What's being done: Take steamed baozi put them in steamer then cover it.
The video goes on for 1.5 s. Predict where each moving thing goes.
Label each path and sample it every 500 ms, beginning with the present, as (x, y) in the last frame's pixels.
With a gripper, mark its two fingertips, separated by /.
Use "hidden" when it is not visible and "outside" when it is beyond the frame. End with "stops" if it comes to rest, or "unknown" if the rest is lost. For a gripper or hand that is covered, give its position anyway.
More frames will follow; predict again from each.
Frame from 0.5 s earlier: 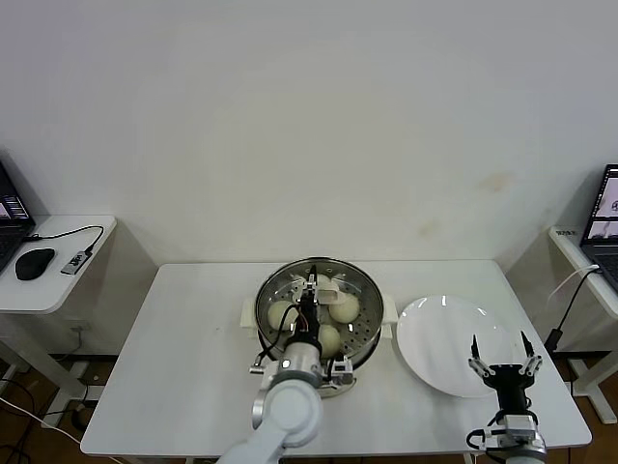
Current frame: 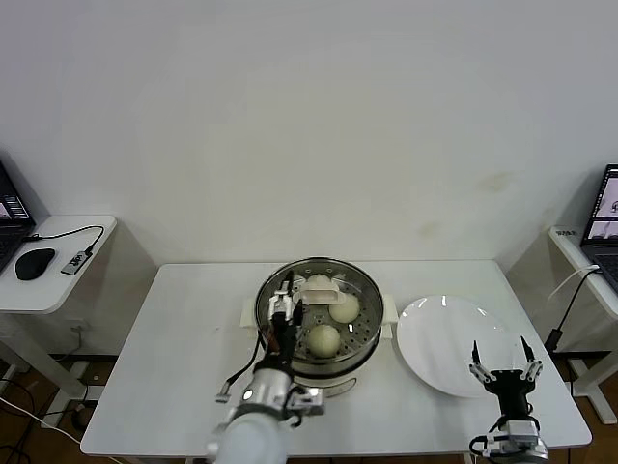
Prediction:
robot's left gripper: (298, 273)/(307, 300) (243, 318)/(278, 342) (187, 376)/(232, 381) (164, 406)/(208, 404)
robot's right gripper: (527, 341)/(482, 344) (512, 346)/(469, 350) (491, 384)/(449, 391) (476, 402)/(435, 410)

